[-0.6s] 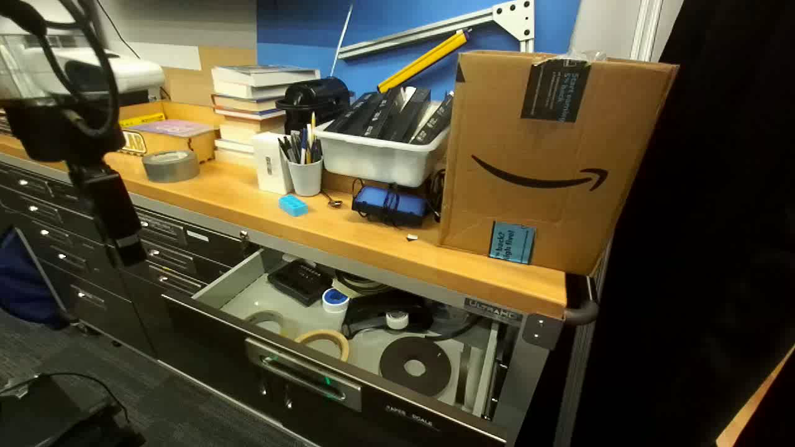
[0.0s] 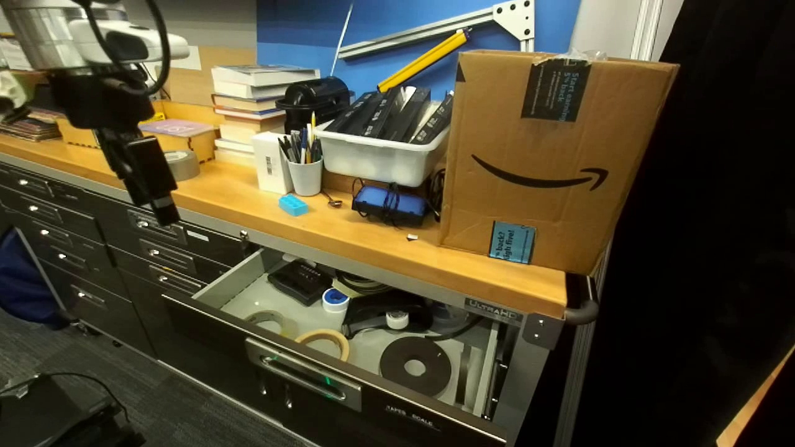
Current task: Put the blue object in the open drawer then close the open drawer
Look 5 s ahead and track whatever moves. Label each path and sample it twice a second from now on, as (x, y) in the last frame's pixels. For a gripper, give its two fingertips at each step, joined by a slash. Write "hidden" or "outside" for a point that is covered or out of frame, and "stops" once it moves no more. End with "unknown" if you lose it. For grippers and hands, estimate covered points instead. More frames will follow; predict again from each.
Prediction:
small light blue block: (293, 205) (293, 205) (293, 205) (293, 205) (289, 209) (282, 238) (275, 281) (265, 315) (262, 327) (263, 325) hidden
black drawer with metal handle: (345, 340) (345, 340) (345, 340) (345, 340) (345, 340) (345, 340) (345, 340) (345, 340) (345, 340) (346, 339) (362, 324)
gripper: (171, 223)/(147, 205) (246, 187)/(216, 176) (291, 201)/(265, 191) (306, 207)/(283, 197) (305, 212)/(289, 204) (292, 230)/(276, 220) (284, 292)/(272, 277) (280, 316)/(269, 293) (248, 325)/(230, 298) (202, 400)/(182, 367) (244, 390)/(236, 358)

